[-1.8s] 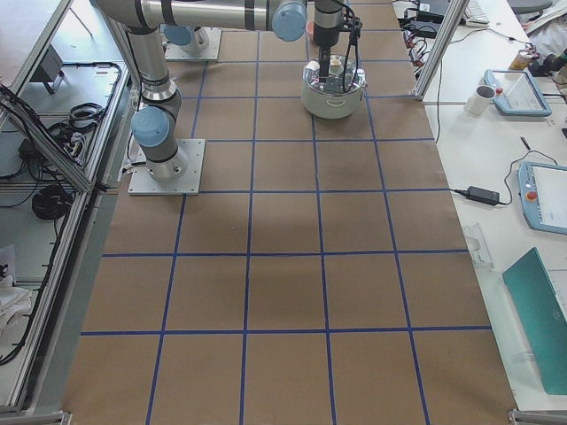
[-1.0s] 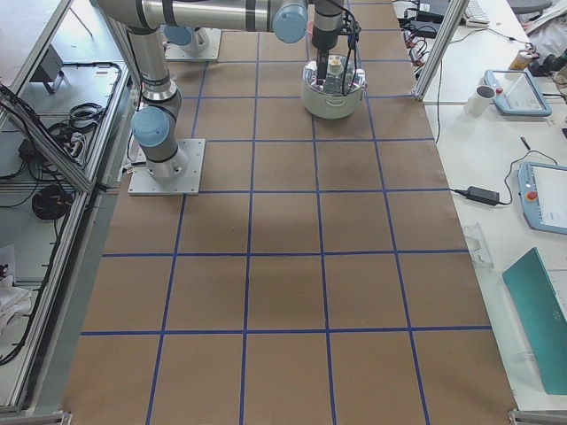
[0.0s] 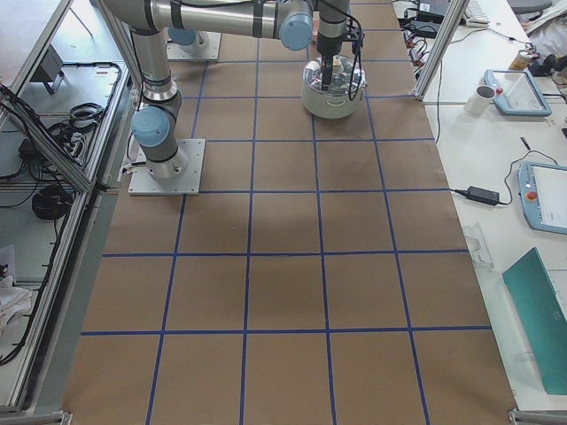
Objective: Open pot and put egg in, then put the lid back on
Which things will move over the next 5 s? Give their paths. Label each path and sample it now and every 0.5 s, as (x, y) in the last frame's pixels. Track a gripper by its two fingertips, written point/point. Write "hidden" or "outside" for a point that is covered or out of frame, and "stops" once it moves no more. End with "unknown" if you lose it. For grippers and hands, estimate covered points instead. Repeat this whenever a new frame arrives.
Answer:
glass pot lid: (334, 76) (334, 76) (334, 76) (334, 76) (334, 76) (334, 74) (333, 69) (332, 65) (331, 74) (329, 83) (327, 86)
robot's left gripper: outside/(326, 2) outside/(322, 6) outside/(324, 8) (321, 8)/(325, 18) (322, 21)/(326, 31) (319, 26)/(322, 36) (318, 27)/(321, 37) (318, 29)/(320, 38) (318, 30)/(320, 39) (318, 34)/(320, 40) (318, 35)/(319, 39)
robot's right gripper: (324, 73)/(324, 91) (330, 68)/(329, 86) (335, 48)/(334, 65) (340, 49)/(337, 66) (337, 55)/(335, 71) (337, 60)/(335, 74) (337, 61)/(335, 70) (335, 52)/(334, 61) (335, 57)/(335, 67) (333, 72)/(334, 82) (329, 73)/(330, 84)

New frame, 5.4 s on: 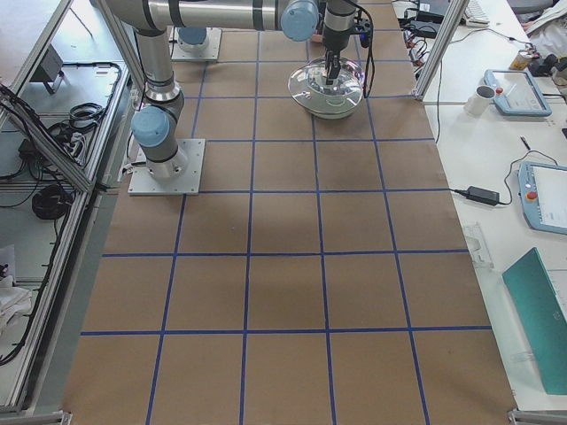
robot's left gripper: (316, 32)/(318, 40) (313, 32)/(315, 40) (313, 33)/(314, 40) (313, 34)/(314, 39) (316, 20)/(317, 25) (319, 17)/(322, 21) (332, 38)/(335, 41) (340, 68)/(343, 72) (338, 79)/(341, 84) (329, 58)/(334, 66) (308, 15)/(313, 24)

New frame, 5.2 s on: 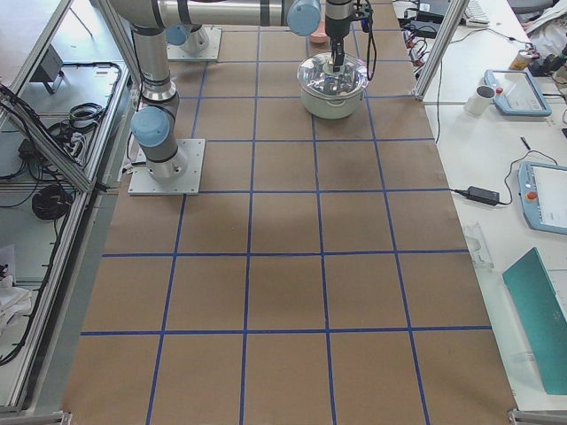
robot's left gripper: outside/(298, 8) outside outside stops

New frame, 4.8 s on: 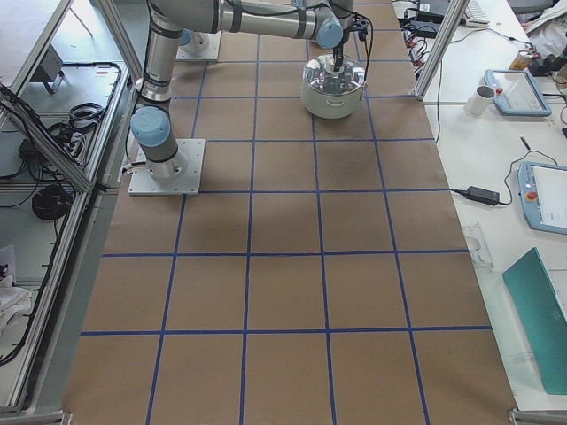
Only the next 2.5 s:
robot's right gripper: (336, 62)/(337, 71) (336, 59)/(337, 71) (332, 49)/(333, 66) (326, 55)/(327, 72) (322, 58)/(321, 75) (319, 59)/(317, 77)

